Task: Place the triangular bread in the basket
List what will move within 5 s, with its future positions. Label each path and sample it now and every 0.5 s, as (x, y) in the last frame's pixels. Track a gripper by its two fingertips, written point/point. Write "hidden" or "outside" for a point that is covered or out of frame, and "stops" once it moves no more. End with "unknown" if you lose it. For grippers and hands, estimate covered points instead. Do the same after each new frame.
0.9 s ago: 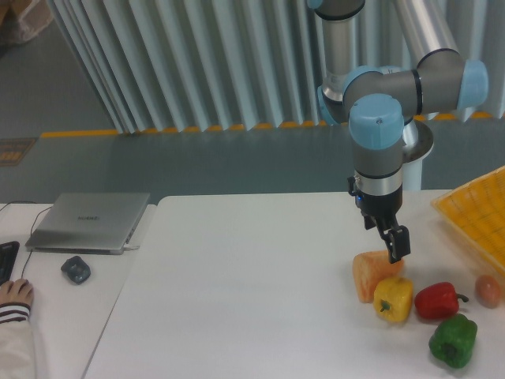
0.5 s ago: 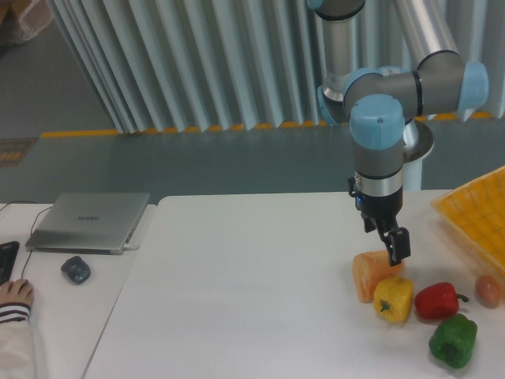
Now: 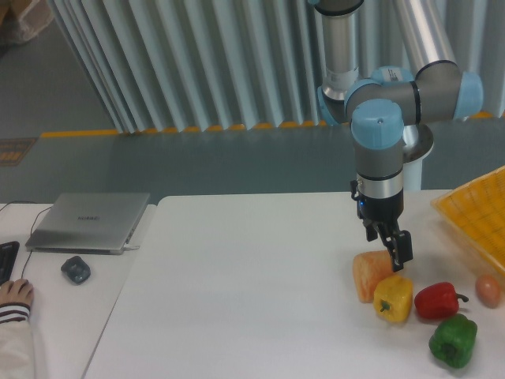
gripper: (397, 270)/(373, 243) (400, 271)/(375, 244) (394, 276)/(368, 250) (385, 283)/(364, 255) (388, 278)/(373, 248) (384, 278)/(370, 248) (380, 275)/(368, 245) (383, 275)/(371, 245) (384, 280)/(372, 250) (384, 280)/(372, 250) (383, 276)/(377, 261)

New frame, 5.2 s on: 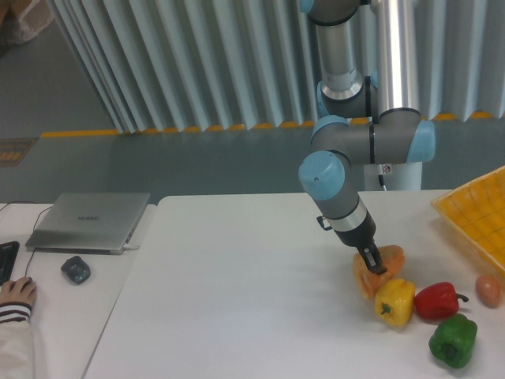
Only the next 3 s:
triangular bread: (376, 270) (383, 258) (408, 243) (422, 238) hidden hidden hidden
gripper: (383, 275)/(377, 263) (389, 262)/(383, 251) (418, 243)/(412, 231) (448, 235)/(443, 223) (488, 228)/(483, 216) outside outside

